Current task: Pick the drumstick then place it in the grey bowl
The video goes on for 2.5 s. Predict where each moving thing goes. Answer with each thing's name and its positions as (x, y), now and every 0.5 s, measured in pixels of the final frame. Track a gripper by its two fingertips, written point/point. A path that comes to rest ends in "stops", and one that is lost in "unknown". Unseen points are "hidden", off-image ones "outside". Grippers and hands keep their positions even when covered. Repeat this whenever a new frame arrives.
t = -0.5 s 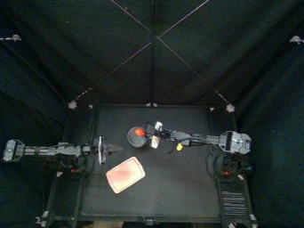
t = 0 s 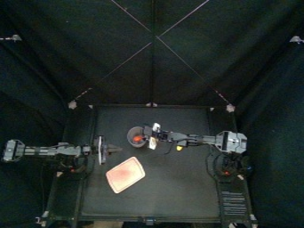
right gripper: (142, 136)/(141, 140) (150, 140)/(150, 145) (159, 145)/(159, 150) (162, 147)/(162, 152) stops

